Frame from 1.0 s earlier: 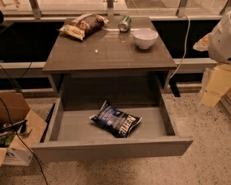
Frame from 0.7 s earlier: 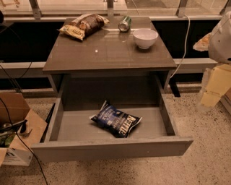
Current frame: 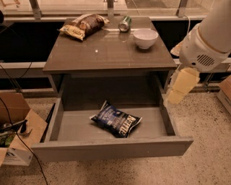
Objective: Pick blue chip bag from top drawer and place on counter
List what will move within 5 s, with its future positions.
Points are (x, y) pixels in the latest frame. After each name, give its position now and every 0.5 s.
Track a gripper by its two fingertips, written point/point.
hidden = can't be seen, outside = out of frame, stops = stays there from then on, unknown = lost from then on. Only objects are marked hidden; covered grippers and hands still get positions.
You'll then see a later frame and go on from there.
blue chip bag: (115, 120) (115, 120) (115, 120) (115, 120) (115, 120) (115, 120) (115, 120) (115, 120) (114, 121) (111, 122) (111, 120)
robot gripper: (169, 107)/(166, 98) (160, 110)/(158, 101) (151, 113)/(150, 104) (141, 117)/(141, 108) (129, 120)/(131, 112) (126, 121)/(128, 112) (117, 123)/(120, 115) (109, 127)/(112, 118) (104, 130)/(109, 120) (106, 126)/(108, 121) (108, 120)/(110, 116)

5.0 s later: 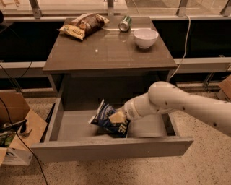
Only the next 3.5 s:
blue chip bag: (111, 120) (116, 105) (123, 78) (113, 52) (101, 35) (97, 36) (98, 40) (100, 46)
robot gripper: (108, 120)/(110, 116) (114, 104)/(116, 100) (121, 77)/(123, 74) (111, 52)/(113, 49) (100, 35)/(102, 33) (95, 36)/(98, 33) (93, 37)/(97, 32) (91, 40)/(96, 32)

